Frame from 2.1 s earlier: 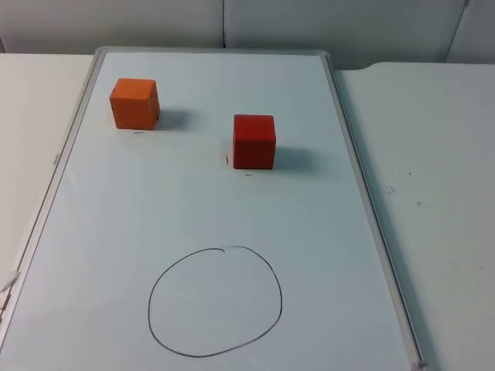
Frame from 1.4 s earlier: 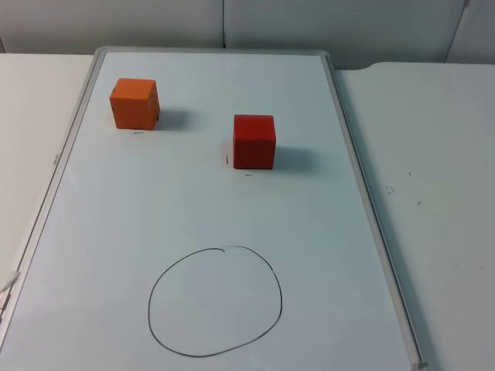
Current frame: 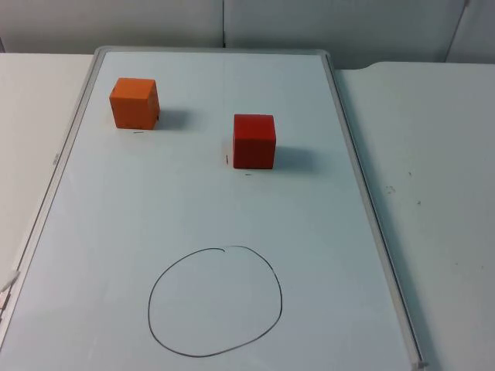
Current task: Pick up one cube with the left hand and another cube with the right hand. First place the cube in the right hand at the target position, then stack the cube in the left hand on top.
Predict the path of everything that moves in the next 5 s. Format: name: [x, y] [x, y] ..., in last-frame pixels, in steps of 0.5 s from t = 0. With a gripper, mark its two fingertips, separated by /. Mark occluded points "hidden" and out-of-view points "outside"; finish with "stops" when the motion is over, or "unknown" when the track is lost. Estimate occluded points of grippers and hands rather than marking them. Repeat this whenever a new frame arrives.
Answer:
orange cube: [135, 104] [135, 104] [135, 104] [135, 104] [135, 104] [126, 79] hidden hidden hidden hidden hidden
robot's left gripper: outside outside [114, 47]/[173, 48] [112, 94]/[169, 95] [119, 103]/[166, 106] [118, 69]/[151, 71] outside outside outside outside outside

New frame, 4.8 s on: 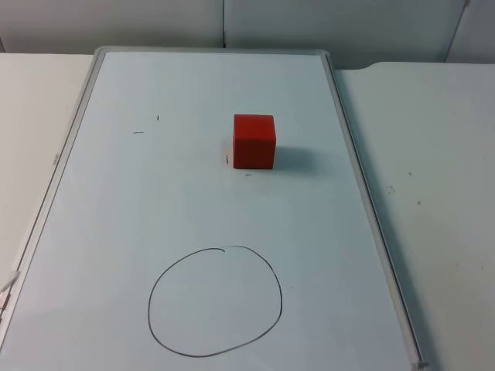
red cube: [254, 141] [254, 141] [254, 141] [254, 141] [256, 134] [257, 125] [271, 41] hidden hidden [274, 131] [233, 230]
robot's right gripper: outside outside [256, 101]/[326, 106] [224, 136]/[289, 143] [220, 142]/[282, 148] [235, 140]/[270, 143] [242, 41]/[282, 42] outside outside [253, 128]/[306, 99] [192, 255]/[236, 221]

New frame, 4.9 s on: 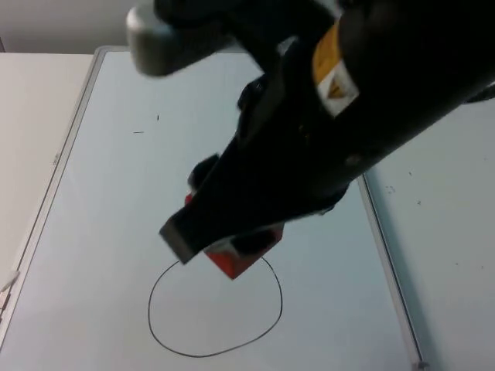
orange cube: hidden hidden hidden hidden hidden hidden hidden hidden [81, 72] [197, 153] [217, 217]
red cube: [234, 223] [230, 256] [227, 279] [227, 291] stops
robot's left gripper: outside outside outside outside outside outside outside outside [51, 54]/[95, 63] [197, 143]/[236, 166] [217, 203]/[253, 229]
robot's right gripper: [206, 232]/[252, 198] [182, 289]/[222, 256] [196, 290]/[234, 262] [200, 308]/[237, 280] [201, 314]/[238, 285] [182, 305]/[241, 262] outside outside stops

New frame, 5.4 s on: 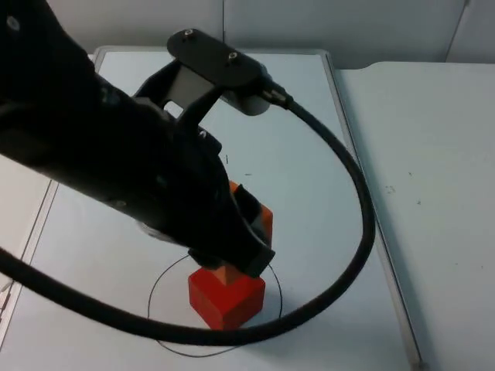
orange cube: [230, 231] [213, 242] [220, 246] [228, 250] [231, 251] [229, 262] [228, 265] stops
robot's left gripper: [230, 214]/[266, 243] [211, 227]/[247, 256] [213, 234]/[249, 264] [225, 244]/[260, 276] [231, 234]/[266, 266] [228, 249]/[262, 281] [228, 249]/[262, 281] [222, 243]/[269, 285] [258, 124]/[319, 165] outside outside

